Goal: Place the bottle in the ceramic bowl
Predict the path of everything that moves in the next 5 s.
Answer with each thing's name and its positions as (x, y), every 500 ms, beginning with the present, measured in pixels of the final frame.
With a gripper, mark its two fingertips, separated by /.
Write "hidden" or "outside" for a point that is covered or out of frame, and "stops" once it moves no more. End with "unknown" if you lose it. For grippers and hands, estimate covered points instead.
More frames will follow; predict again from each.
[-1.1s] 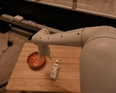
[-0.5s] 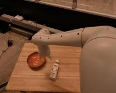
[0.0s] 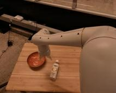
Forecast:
small bottle with white label: (55, 70) (55, 70) (55, 70) (55, 70) (55, 70) (55, 70) (55, 71) (54, 71) (54, 70) (54, 69) (53, 63)
robot's right gripper: (41, 61)/(52, 60) (41, 61)/(52, 60) (42, 62)/(53, 61) (47, 64)/(58, 64) (48, 65)/(59, 66) (49, 66)/(59, 66) (49, 67)/(59, 68) (50, 68)/(60, 69) (50, 70)/(59, 70) (54, 70)/(56, 70) (54, 64)/(55, 64)

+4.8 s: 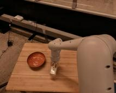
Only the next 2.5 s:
small bottle with white label: (54, 66) (50, 59) (43, 55) (39, 53) (38, 53) (36, 56)
robot's right gripper: (55, 66)/(56, 66) (51, 60)/(51, 60) (43, 55)/(44, 55) (37, 54)/(40, 53) (33, 55)/(42, 52) (33, 55)/(42, 52)

